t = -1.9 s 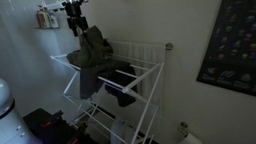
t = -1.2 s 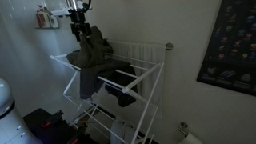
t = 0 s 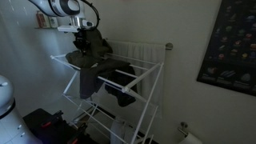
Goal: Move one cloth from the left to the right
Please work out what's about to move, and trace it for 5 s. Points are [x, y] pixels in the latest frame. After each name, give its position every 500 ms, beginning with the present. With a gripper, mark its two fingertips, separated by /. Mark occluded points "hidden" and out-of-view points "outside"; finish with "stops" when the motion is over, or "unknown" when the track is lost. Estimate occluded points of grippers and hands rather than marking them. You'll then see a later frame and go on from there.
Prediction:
olive green garment: [89, 50] [87, 48] [81, 47] [76, 48] [82, 48] [86, 45] [82, 31] [80, 20] [82, 13] [81, 13] [80, 14]
gripper: [85, 56]/[84, 56] [76, 52]/[75, 52] [62, 46]/[61, 46] [54, 51]/[53, 51] [63, 51]/[62, 50] [73, 38]/[72, 38] [73, 15]/[72, 15] outside outside outside outside

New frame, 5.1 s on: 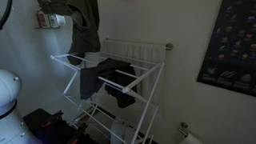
olive green garment: [79, 14] [84, 22] [100, 27] [107, 31] [108, 28] [105, 24] [109, 22] [115, 20] [119, 19] [123, 28] [124, 36]
gripper: outside outside outside outside outside outside outside outside outside outside [122, 6]/[122, 7]

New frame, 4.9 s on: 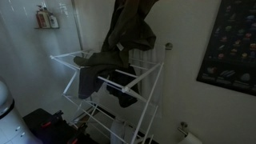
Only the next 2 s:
olive green garment: [125, 35] [122, 40] [123, 47] [126, 54] [130, 62]
gripper: outside [117, 17]/[117, 18] [116, 19]/[114, 24] [113, 13]/[108, 23] [101, 9]/[95, 16]

